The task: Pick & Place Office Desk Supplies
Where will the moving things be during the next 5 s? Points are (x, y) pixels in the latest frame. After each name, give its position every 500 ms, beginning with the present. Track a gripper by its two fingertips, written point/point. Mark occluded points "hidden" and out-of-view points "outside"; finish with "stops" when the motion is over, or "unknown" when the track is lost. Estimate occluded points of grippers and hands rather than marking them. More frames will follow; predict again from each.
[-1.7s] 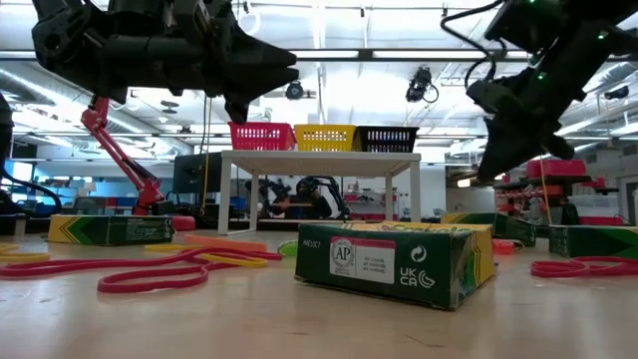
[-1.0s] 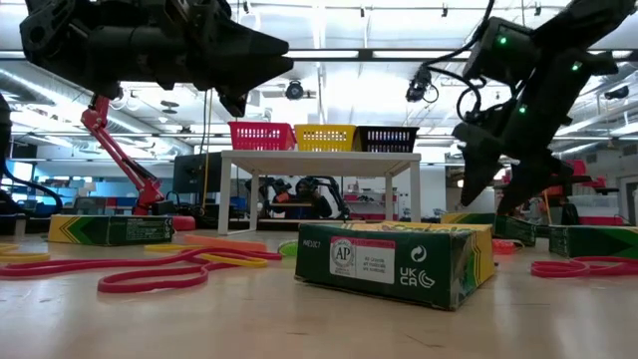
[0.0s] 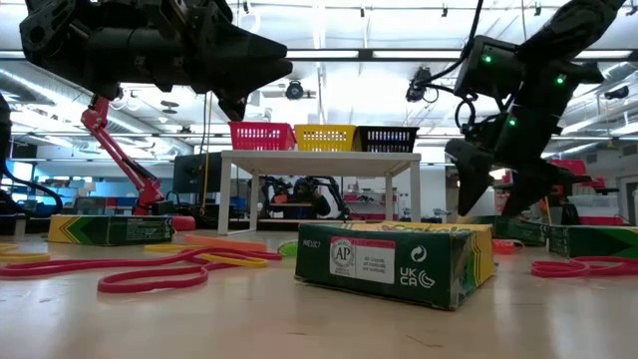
yellow and green crayon box: (500, 230) (501, 230) (501, 230) (501, 230) (504, 231) (488, 234) (477, 236) stops
robot's left gripper: (291, 68)/(285, 52) (290, 75)/(285, 60) (287, 73)/(280, 57) (287, 81)/(282, 66) (286, 85)/(281, 70) (286, 86)/(281, 71) (293, 114)/(292, 103) (325, 130)/(327, 120) (330, 140)/(332, 130) (327, 151)/(330, 142) (328, 150)/(330, 140)
robot's right gripper: (461, 215)/(503, 221) (477, 214)/(523, 217) (466, 215)/(513, 223) (471, 209)/(514, 212) (477, 216)/(519, 218) (449, 210)/(486, 227) (459, 202)/(476, 218) (511, 212)/(512, 212) (514, 212)/(514, 212) (500, 209)/(504, 210) (476, 224)/(482, 228)

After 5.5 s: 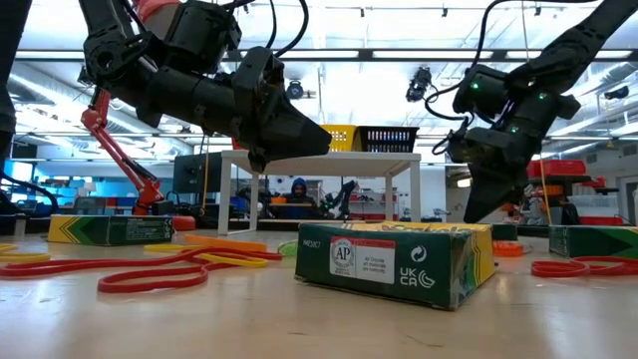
yellow and green crayon box: (472, 236) (472, 236) (468, 236) (463, 234) (460, 235) (460, 236) (460, 236) (460, 236) (456, 237) (451, 237) (446, 237)
robot's left gripper: (328, 149)/(330, 140) (328, 150)/(330, 140) (328, 150)/(330, 140) (328, 149)/(330, 140) (327, 150)/(330, 141) (371, 169)/(378, 161) (407, 214)/(415, 206) (403, 224)/(412, 218) (406, 230)/(414, 220) (391, 232)/(400, 223) (391, 226)/(400, 217)
robot's right gripper: (468, 223)/(468, 223) (455, 202)/(458, 207) (456, 223)/(460, 230) (455, 224)/(455, 224) (445, 187)/(445, 187) (454, 190)/(456, 194) (454, 188)/(455, 191) (510, 210)/(510, 211) (497, 225)/(497, 225) stops

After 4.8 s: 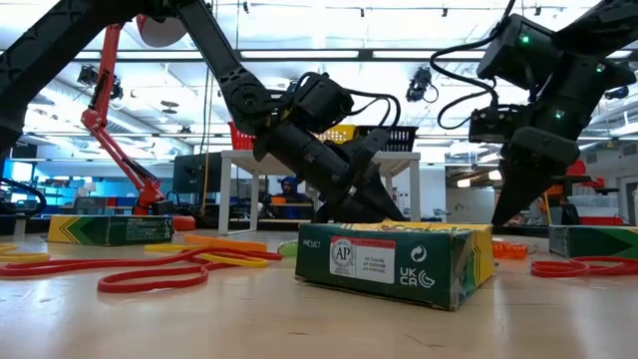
yellow and green crayon box: (448, 237) (445, 237) (443, 237) (443, 237) (443, 237) (443, 237) (442, 237) (440, 237) (439, 235) (442, 230) (446, 221)
robot's left gripper: (391, 227)/(400, 219) (390, 222)/(399, 214) (386, 229)/(395, 222) (384, 232)/(393, 224) (392, 228)/(400, 218) (384, 232)/(395, 222) (387, 231)/(401, 216) (387, 232)/(401, 216) (398, 220)/(409, 203) (407, 208)/(416, 191) (421, 183)/(428, 165)
robot's right gripper: (496, 225)/(496, 225) (492, 223)/(492, 223) (490, 222)/(490, 222) (490, 222)/(490, 222) (483, 218)/(483, 218) (491, 222)/(491, 222) (490, 224)/(490, 224) (484, 244)/(484, 244) stops

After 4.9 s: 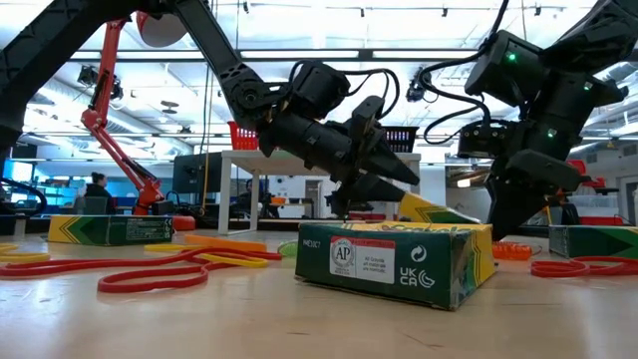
yellow and green crayon box: (445, 224) (452, 207) (430, 203) (430, 203) (430, 203) (435, 203) (433, 203) (433, 203) (433, 203) (433, 203) (440, 203)
robot's left gripper: (416, 192)/(424, 175) (429, 168)/(434, 149) (431, 166)/(436, 147) (433, 162)/(438, 143) (428, 155)/(435, 130) (426, 119)/(430, 93) (404, 55)/(404, 52) (318, 70)/(318, 68) (301, 75)/(301, 73) (301, 78)/(301, 76) (302, 68)/(301, 66)
robot's right gripper: (481, 243)/(481, 243) (477, 241)/(477, 241) (439, 214)/(439, 215) (445, 215)/(445, 216) (455, 205)/(455, 209) (459, 208)/(459, 212) (476, 202)/(476, 202) (474, 153)/(472, 154) (453, 153)/(423, 145) (446, 174)/(409, 160) (457, 184)/(435, 178)

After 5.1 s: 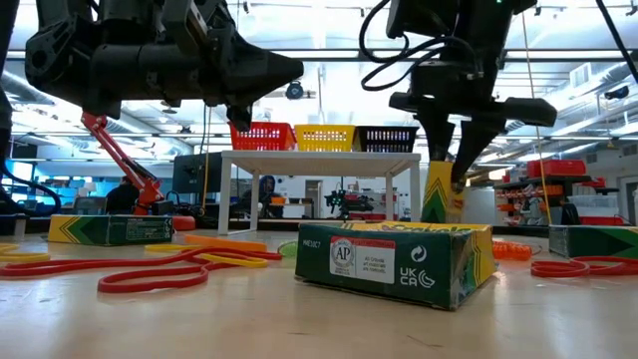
yellow and green crayon box: (442, 203) (435, 158) (432, 128) (443, 161) (455, 195) (458, 203) stops
robot's left gripper: (302, 68)/(301, 66) (302, 68)/(301, 66) (302, 72)/(301, 70) (302, 72)/(301, 70) (302, 73)/(301, 71) (301, 73)/(301, 71) (303, 78)/(303, 76) (256, 80)/(256, 78) (249, 80)/(249, 79) stops
robot's right gripper: (454, 182)/(436, 178) (459, 154)/(448, 155) (450, 117)/(442, 121) (464, 185)/(457, 185) (453, 186)/(446, 185) (452, 159)/(443, 159) (467, 129)/(464, 132) (448, 118)/(448, 118) (450, 119)/(451, 121) (459, 146)/(457, 148) (472, 178)/(461, 174)

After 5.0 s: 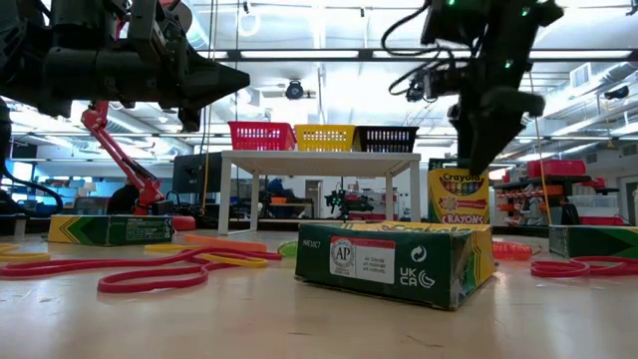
yellow and green crayon box: (458, 203) (460, 202) (431, 136) (389, 58) (377, 107) (380, 125) (380, 131) stops
robot's right gripper: (472, 178)/(461, 174) (463, 183)/(457, 181) (439, 129)/(435, 132) (393, 35)/(393, 37) (380, 96)/(379, 96) (382, 117)/(381, 116) (380, 123)/(378, 122) (378, 124)/(376, 123) (373, 122)/(372, 120) (366, 97)/(365, 91) (367, 71)/(367, 71)

